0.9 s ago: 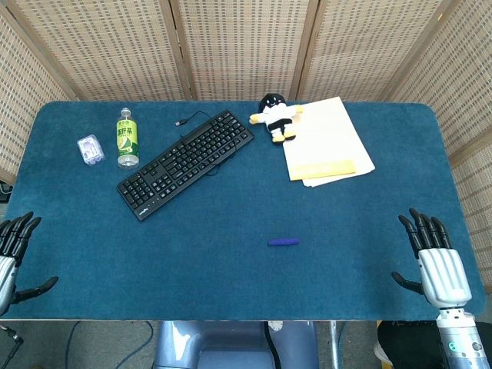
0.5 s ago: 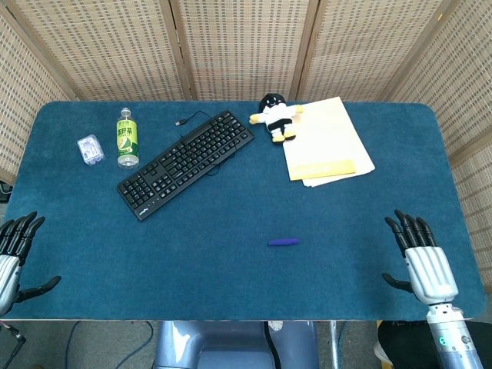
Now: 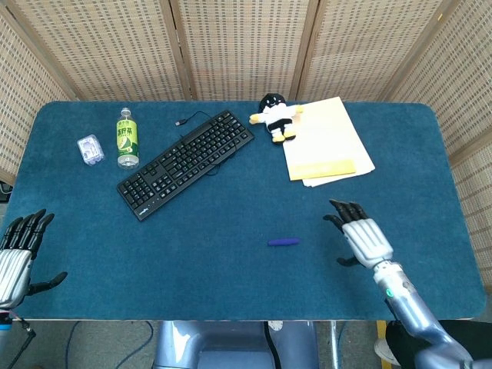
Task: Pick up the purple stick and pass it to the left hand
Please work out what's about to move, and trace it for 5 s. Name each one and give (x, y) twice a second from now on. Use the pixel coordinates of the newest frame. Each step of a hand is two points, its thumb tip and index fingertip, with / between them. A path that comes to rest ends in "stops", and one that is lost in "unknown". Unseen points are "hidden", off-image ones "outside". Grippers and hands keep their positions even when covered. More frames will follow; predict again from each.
purple stick: (284, 242) (284, 242) (284, 242) (284, 242) (284, 242) (284, 242) (273, 237) (245, 212) (231, 201) (232, 210) (230, 214)
left robot hand: (67, 274)/(54, 214) (71, 270)/(60, 211) (71, 270)/(60, 211) (71, 269)/(59, 211) (71, 270)/(60, 211) (72, 270)/(61, 211) (76, 261)/(67, 203) (109, 226)/(113, 171) (162, 210)/(172, 170) (199, 219)/(210, 192) (218, 222)/(226, 202)
right robot hand: (337, 260)/(324, 218) (292, 251)/(286, 228) (287, 251)/(280, 233) (284, 248)/(281, 235) (285, 247)/(282, 237) (286, 245)/(283, 237) (275, 241)/(274, 233) (246, 217)/(247, 208) (231, 206)/(233, 198) (233, 215)/(234, 206) (232, 218)/(232, 209)

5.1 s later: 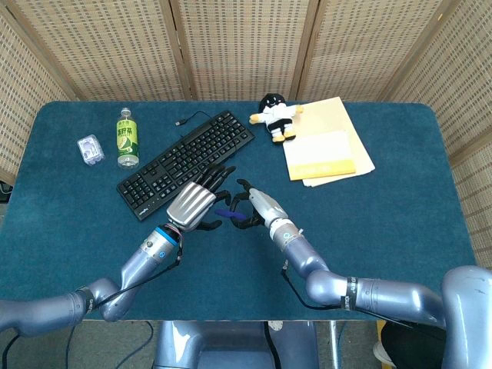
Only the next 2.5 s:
left robot hand: (221, 222)/(228, 204) (227, 219)/(232, 205) (226, 216)/(230, 206) (224, 213)/(227, 206) (224, 213)/(225, 208) (218, 208)/(218, 203)

